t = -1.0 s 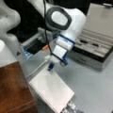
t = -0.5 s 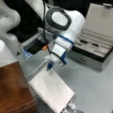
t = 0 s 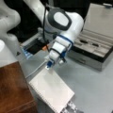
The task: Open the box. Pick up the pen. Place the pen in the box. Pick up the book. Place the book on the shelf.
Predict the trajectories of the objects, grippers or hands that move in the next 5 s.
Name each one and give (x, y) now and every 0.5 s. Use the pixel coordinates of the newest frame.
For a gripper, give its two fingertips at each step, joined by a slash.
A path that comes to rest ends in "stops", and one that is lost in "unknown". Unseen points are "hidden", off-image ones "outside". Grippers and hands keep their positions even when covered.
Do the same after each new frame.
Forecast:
white spiral notebook: (52, 89) (52, 89) (52, 89) (53, 88) (53, 88) (54, 83) (54, 77) (54, 72) (46, 64) (35, 55) (24, 46)
gripper: (47, 69)/(49, 70) (47, 70)/(48, 72) (47, 70)/(48, 71) (48, 71)/(48, 71) (49, 70)/(49, 70) (50, 64)/(50, 65) (52, 59)/(52, 59) (52, 52)/(52, 52) (48, 42)/(48, 42) (39, 31)/(39, 32) (26, 23)/(26, 24)

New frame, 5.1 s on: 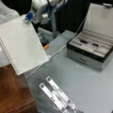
white spiral notebook: (22, 44) (15, 50) (8, 56) (4, 61) (2, 65) (3, 70) (5, 72) stops
gripper: (24, 22)/(24, 22) (14, 20)/(15, 20) (5, 28)/(5, 29) outside/(0, 34) outside outside outside/(3, 45) outside/(4, 50) (9, 44)/(17, 43) (27, 38)/(36, 36) (49, 36)/(58, 31)

